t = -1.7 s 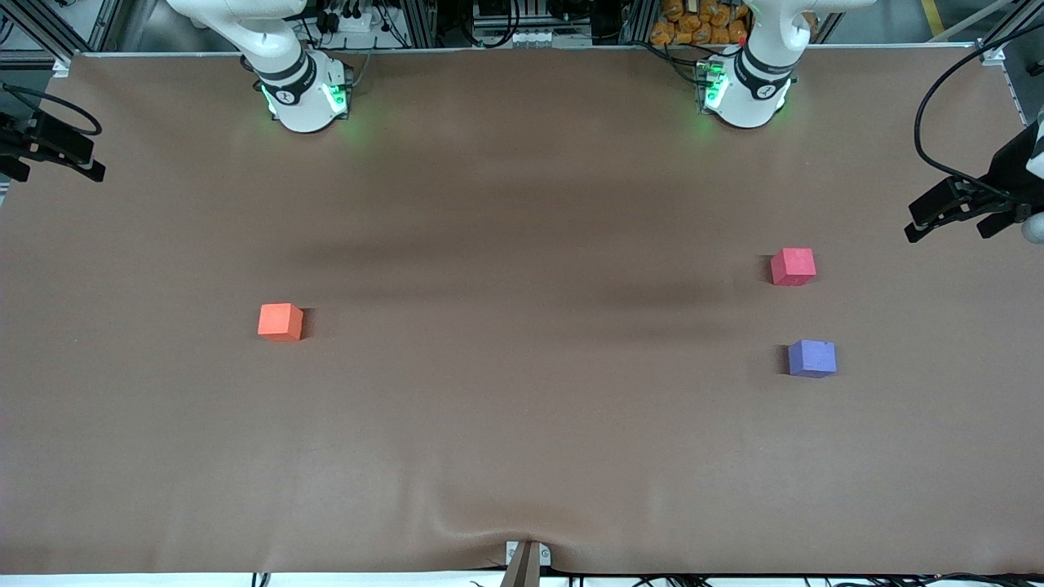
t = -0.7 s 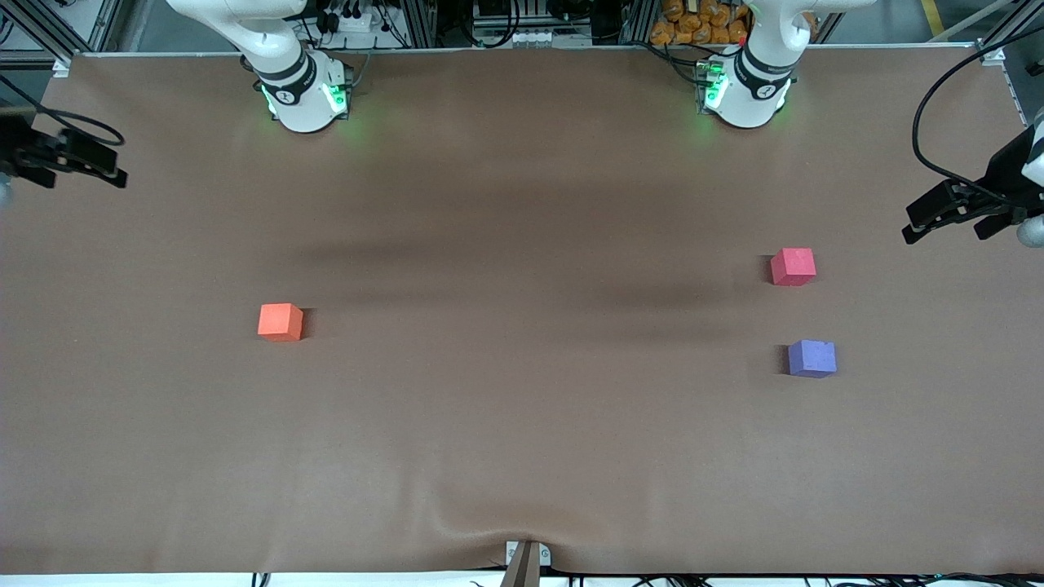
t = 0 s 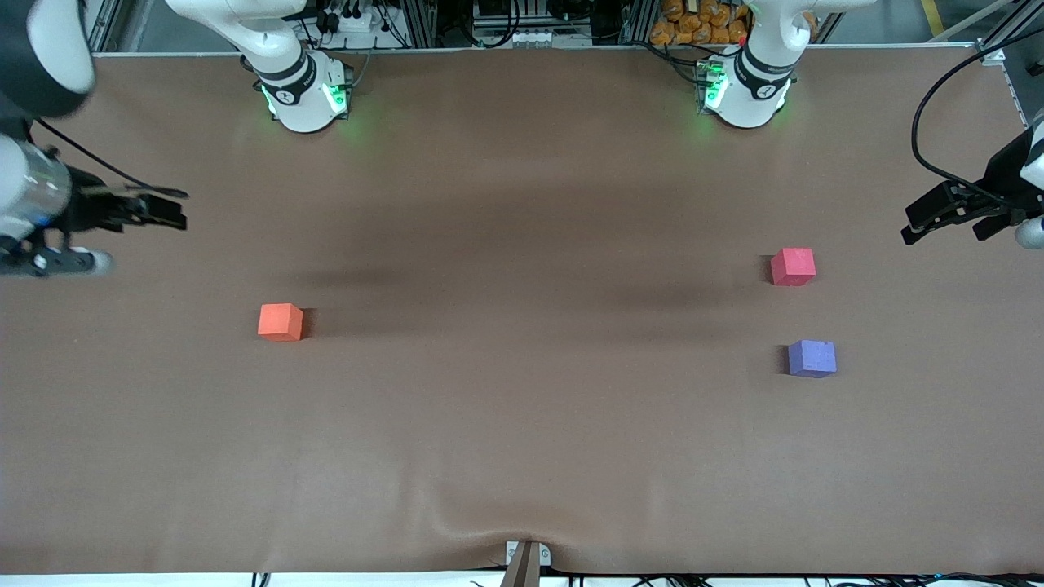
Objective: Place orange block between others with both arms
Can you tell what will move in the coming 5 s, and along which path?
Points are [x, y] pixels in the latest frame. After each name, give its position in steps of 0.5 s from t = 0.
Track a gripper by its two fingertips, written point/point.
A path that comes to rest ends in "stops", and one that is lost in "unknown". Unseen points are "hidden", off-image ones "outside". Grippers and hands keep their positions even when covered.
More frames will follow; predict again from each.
orange block: [281, 321] [281, 321] [281, 321] [281, 321] [281, 321] [281, 321] [281, 321] [281, 321] [297, 315] [360, 305] [453, 301]
robot's right gripper: [125, 226]/[184, 224] [187, 262]/[240, 258] [224, 285]/[274, 279] [229, 295]/[278, 290] [238, 298]/[283, 295] [244, 318]/[287, 318] [254, 322]/[295, 322] [266, 321]/[292, 321] [276, 310]/[304, 307] [347, 302]/[376, 293] [438, 295]/[468, 290]

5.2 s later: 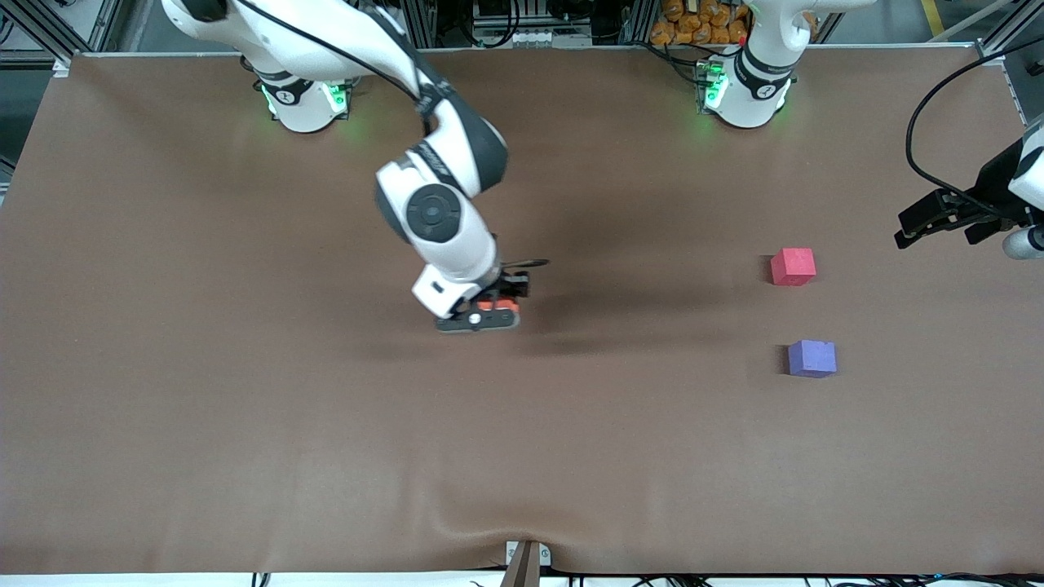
orange block: [498, 303] [521, 299] [539, 296] [537, 298] [537, 298] [537, 298] [537, 298] [537, 298] [537, 298] [537, 298] hidden
robot's left gripper: [901, 244]/[965, 238] [900, 244]/[964, 239] [900, 244]/[964, 239] [899, 245]/[963, 240] [899, 246]/[964, 240] [902, 246]/[966, 240] [851, 268]/[916, 268] [752, 297]/[813, 295] [644, 314]/[701, 309] [558, 314]/[610, 309] [526, 321]/[573, 319]
robot's right gripper: [483, 302]/[512, 299] [518, 301]/[545, 301] [524, 296]/[550, 296] [520, 298]/[551, 299] [509, 302]/[553, 306] [447, 306]/[496, 313] [347, 303]/[399, 306] [247, 270]/[302, 272] [171, 269]/[226, 265] [168, 274]/[221, 265] [70, 231]/[135, 226]

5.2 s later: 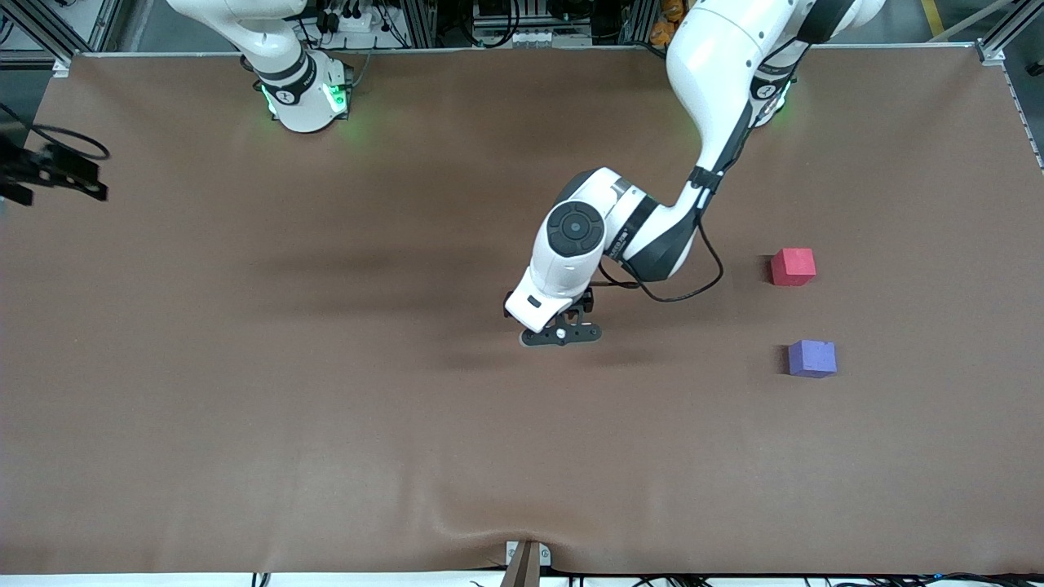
orange block: hidden [537, 298] [537, 298] [537, 298] [537, 298] [545, 302] [582, 317] [647, 325] [702, 317] [757, 309] [792, 304]
robot's left gripper: [521, 317]/[567, 313] [510, 309]/[554, 304] [504, 301]/[547, 297] [511, 300]/[554, 296] [517, 298]/[554, 295] [525, 299]/[549, 297] [560, 318]/[586, 315] [650, 328]/[676, 322] [734, 321]/[760, 313] [778, 310]/[802, 303] [789, 299]/[814, 295]
robot's right gripper: [33, 198]/[102, 193] outside/[58, 175] outside/[63, 191] [3, 210]/[71, 207] [20, 226]/[87, 222] [20, 229]/[87, 225] [11, 227]/[78, 225] stops

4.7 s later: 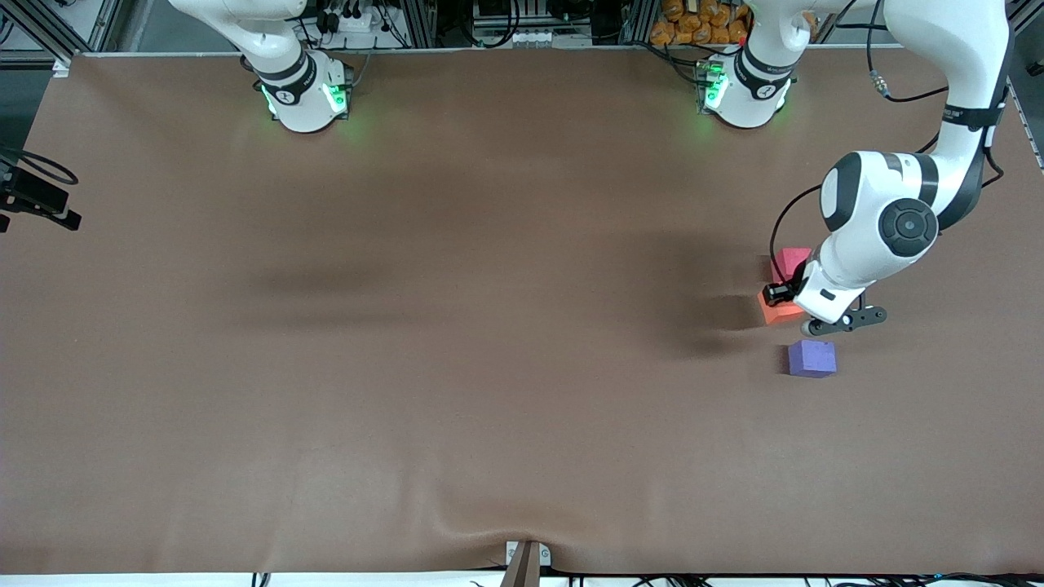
orange block: [781, 305] [800, 303] [809, 306] [810, 311] stops
robot's left gripper: [772, 302]/[797, 297] [804, 298]/[829, 296] [800, 303]/[825, 300] [802, 307]/[827, 306] [798, 311]/[822, 310] [795, 317]/[830, 316] [807, 328]/[855, 326] [825, 340]/[877, 337] [837, 315]/[896, 315] [868, 261]/[937, 261] [907, 221]/[981, 218]

